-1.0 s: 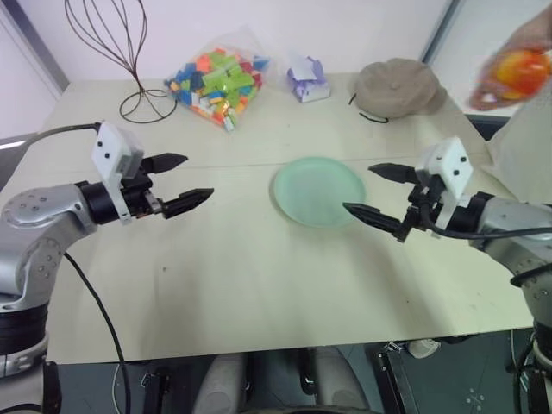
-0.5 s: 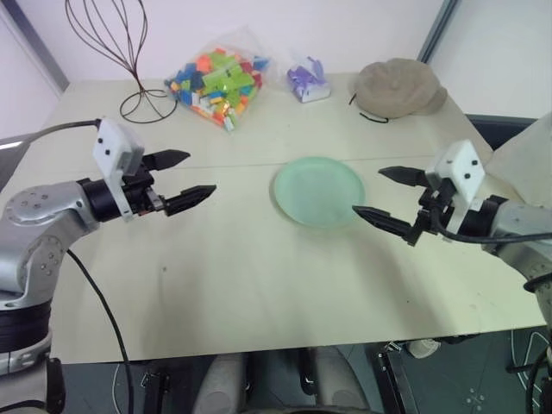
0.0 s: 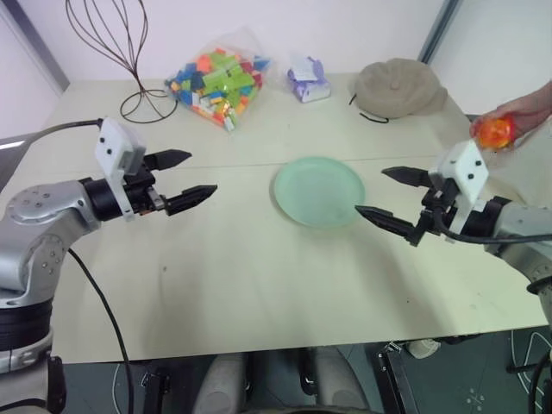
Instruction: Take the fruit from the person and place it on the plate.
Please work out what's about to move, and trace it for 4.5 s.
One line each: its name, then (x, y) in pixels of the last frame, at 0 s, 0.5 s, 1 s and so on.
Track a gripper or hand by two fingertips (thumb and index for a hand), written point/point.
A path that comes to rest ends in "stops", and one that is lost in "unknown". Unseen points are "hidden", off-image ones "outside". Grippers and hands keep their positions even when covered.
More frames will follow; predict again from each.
red-orange pomegranate: (495, 133) (467, 122) (291, 76) (281, 85) (280, 84) (281, 83) (279, 82) (293, 113) (308, 145) (323, 176)
left gripper: (191, 154)/(217, 186) (193, 154)/(219, 185) (195, 153)/(221, 184) (199, 149)/(224, 180) (202, 148)/(228, 180) (201, 149)/(228, 181) (199, 148)/(227, 180) (197, 153)/(224, 184) (194, 158)/(221, 188) (192, 163)/(218, 191)
right gripper: (380, 171)/(354, 207) (380, 170)/(354, 206) (378, 149)/(346, 183) (346, 115)/(310, 144) (326, 90)/(287, 113) (301, 79)/(263, 101) (293, 79)/(257, 100) (307, 109)/(272, 129) (322, 139)/(287, 158) (336, 167)/(304, 187)
human hand: (484, 118)/(472, 132) (471, 103)/(455, 118) (292, 49)/(266, 85) (284, 61)/(255, 93) (284, 61)/(253, 93) (286, 59)/(252, 93) (284, 58)/(248, 95) outside outside outside

